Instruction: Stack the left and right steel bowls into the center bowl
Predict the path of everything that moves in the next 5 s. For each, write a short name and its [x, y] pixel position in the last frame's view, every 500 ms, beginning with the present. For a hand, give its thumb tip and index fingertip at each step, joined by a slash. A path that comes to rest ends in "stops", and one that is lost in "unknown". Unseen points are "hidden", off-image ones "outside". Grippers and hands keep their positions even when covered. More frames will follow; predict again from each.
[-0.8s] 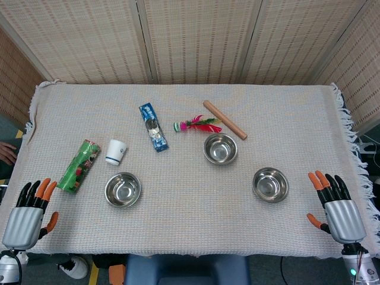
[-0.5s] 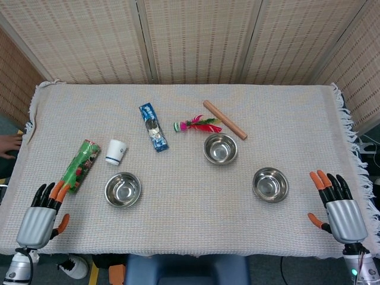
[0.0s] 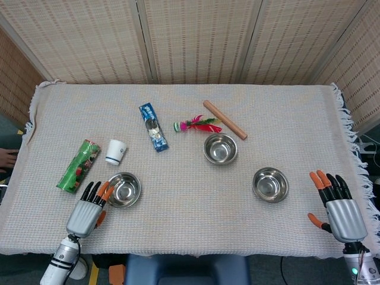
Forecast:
steel bowl: [123, 189] [124, 190] [130, 186] [139, 164] [172, 142] [207, 147] [221, 149] stops
steel bowl: [271, 185] [271, 185] [271, 185] [271, 185] [271, 185] [271, 185] [271, 185] [271, 185] [270, 186] [268, 182] [253, 164]
left robot hand: [105, 211]/[113, 188] [118, 203]/[122, 181] [125, 194]/[127, 176] [133, 169]/[135, 153] [163, 145]/[166, 131] [200, 148]/[203, 134] [211, 157]/[222, 139] [184, 169]/[197, 147] [145, 178]/[156, 154] [119, 183]/[128, 157] [111, 182]/[119, 156]
right robot hand: [309, 214]/[311, 173] [309, 215]/[310, 173] [310, 214]/[312, 173] [315, 212]/[319, 170] [322, 208]/[331, 166] [329, 208]/[340, 164] [330, 209]/[341, 165] [308, 214]/[308, 171] [284, 212]/[278, 174] [269, 202]/[266, 168] [253, 183]/[250, 150]

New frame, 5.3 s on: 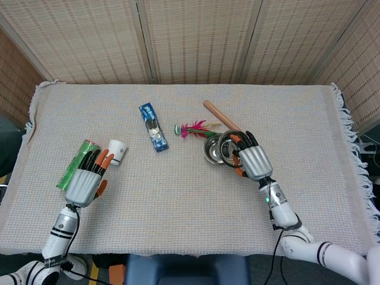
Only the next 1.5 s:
steel bowl: [234, 148] [223, 146] [221, 151] [221, 151]
left robot hand: [106, 180]/[113, 154] [98, 181]/[103, 154] [84, 197]/[88, 169] [71, 214]/[73, 185]
right robot hand: [235, 166]/[231, 135] [232, 165]/[226, 133] [272, 189]/[269, 149] [318, 210]/[325, 167]

